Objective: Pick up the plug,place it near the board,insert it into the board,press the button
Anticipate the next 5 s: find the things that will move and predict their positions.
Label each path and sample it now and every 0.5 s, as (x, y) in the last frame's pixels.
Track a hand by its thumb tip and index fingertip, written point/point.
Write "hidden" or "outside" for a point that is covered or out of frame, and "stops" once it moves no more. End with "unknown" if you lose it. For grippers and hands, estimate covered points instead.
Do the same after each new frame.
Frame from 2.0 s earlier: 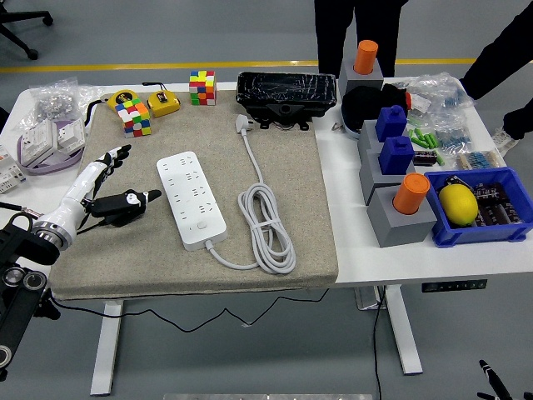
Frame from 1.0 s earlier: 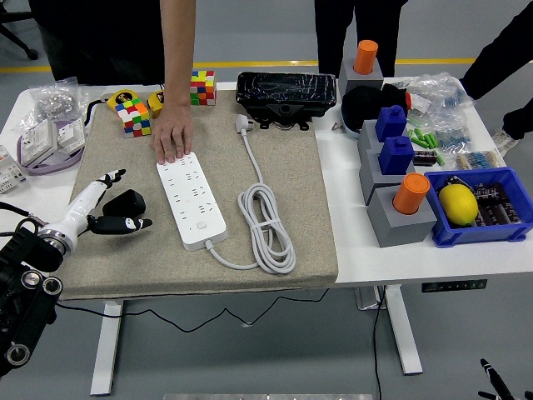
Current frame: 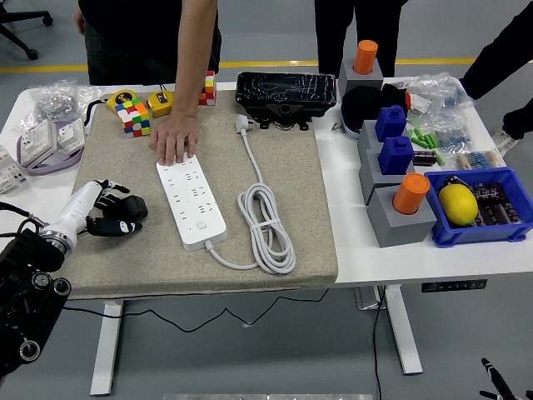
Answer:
black power adapter plug: (127, 212) (123, 208) (125, 206) (125, 202) (133, 189) (156, 180) (171, 186) (169, 191) (165, 192) stops
left robot hand: (141, 226)/(129, 191) (132, 223)/(123, 195) (135, 221)/(124, 195) (136, 217)/(124, 191) (146, 203)/(132, 177) (167, 195)/(155, 165) (179, 201)/(171, 169) (176, 206)/(169, 175) (172, 206)/(165, 176) stops

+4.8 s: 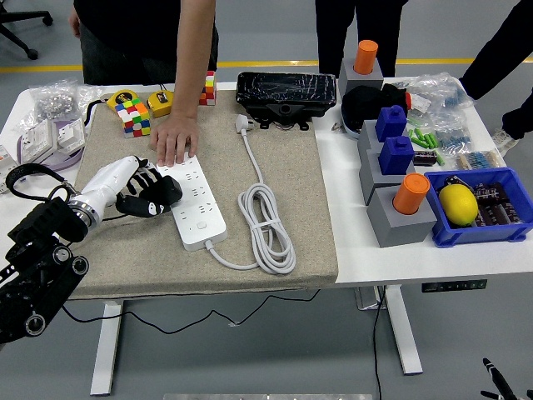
left robot hand: (169, 208)/(162, 177) (169, 209)/(161, 178) (168, 210)/(160, 178) (167, 210)/(159, 179) (167, 212)/(158, 181) (167, 215)/(158, 182) (165, 215)/(161, 177) (165, 215)/(164, 174) (163, 189)/(154, 155) (138, 120)/(113, 107) (162, 148)/(122, 131)

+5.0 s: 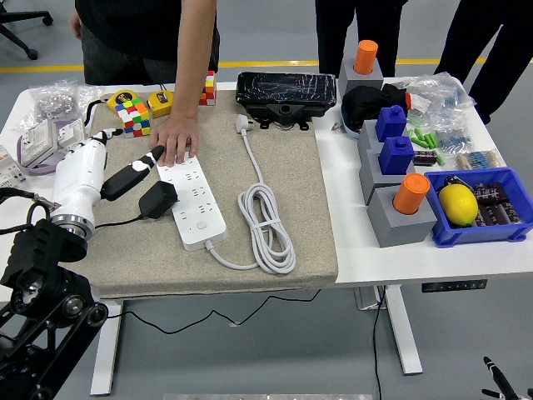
black power adapter plug: (158, 200) (158, 200) (158, 200) (159, 198) (166, 196) stops
left robot hand: (162, 148)/(122, 131) (194, 182)/(161, 169) (190, 199)/(155, 191) (193, 200)/(158, 192) (202, 198)/(167, 185) (207, 199)/(172, 187) (217, 199)/(182, 182) (223, 202)/(192, 188) (218, 182)/(186, 167) (239, 201)/(222, 162) (220, 218)/(219, 187)

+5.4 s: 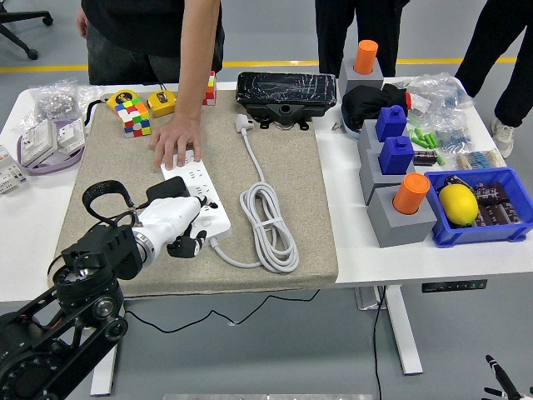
left robot hand: (204, 233)/(217, 207) (198, 242)/(210, 217) (197, 244)/(208, 220) (196, 247)/(208, 223) (198, 242)/(210, 219) (200, 225)/(212, 206) (201, 225)/(213, 206) (198, 234)/(210, 215) (196, 242)/(207, 222) (196, 242)/(207, 220) (196, 241)/(207, 217)

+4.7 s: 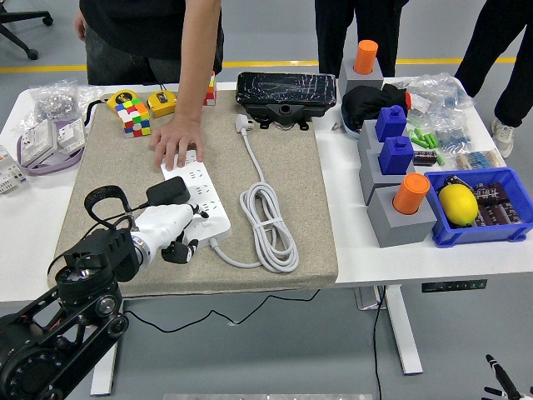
left robot hand: (197, 241)/(207, 217) (196, 241)/(207, 217) (195, 242)/(206, 225) (196, 242)/(206, 225) (196, 242)/(206, 225) (197, 235)/(207, 218) (198, 205)/(208, 185) (206, 178)/(201, 140) (212, 187)/(183, 130) (203, 199)/(179, 150) (195, 208)/(178, 158)
human hand on the right: (150, 148)/(157, 169) (150, 148)/(157, 169) (150, 148)/(157, 169) (151, 148)/(157, 169) (155, 154)/(155, 173) (158, 158)/(155, 175) (158, 155)/(156, 176) (157, 152)/(156, 175) (154, 152)/(156, 174) (152, 151)/(154, 167) (152, 150)/(151, 160)

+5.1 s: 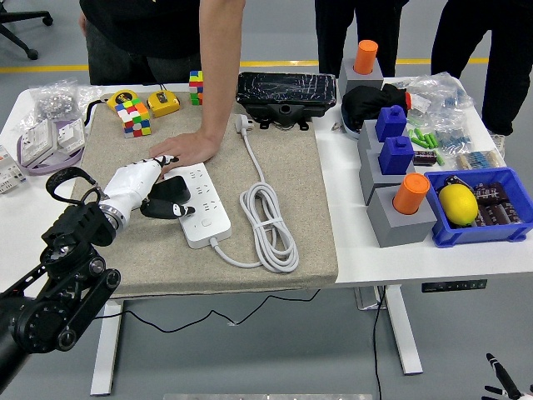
black power adapter plug: (168, 193) (168, 193) (168, 193) (168, 193) (168, 193) (168, 193) (169, 191) (168, 191) (163, 174) (149, 156) (117, 180)
left robot hand: (194, 210)/(177, 159) (190, 209)/(177, 165) (189, 212)/(176, 172) (188, 212)/(175, 174) (184, 209)/(173, 176) (182, 206)/(172, 177) (182, 204)/(173, 176) (182, 204)/(172, 176) (177, 188)/(167, 158) (163, 171)/(152, 140) (134, 193)/(121, 165)
human hand on the right: (152, 150)/(151, 158) (152, 150)/(151, 158) (152, 150)/(151, 158) (152, 150)/(151, 158) (152, 150)/(151, 158) (152, 150)/(150, 158) (152, 150)/(150, 158) (152, 150)/(150, 158) (152, 149)/(150, 158) (150, 148)/(150, 163) (123, 28)/(131, 41)
human hand on the left: (84, 24)/(87, 36) (84, 24)/(87, 36) (84, 24)/(87, 36) (84, 24)/(86, 36) (83, 24)/(86, 36) (83, 24)/(86, 36) (83, 24)/(86, 37) (83, 24)/(86, 36) (80, 24)/(82, 36) (47, 10)/(50, 21) outside

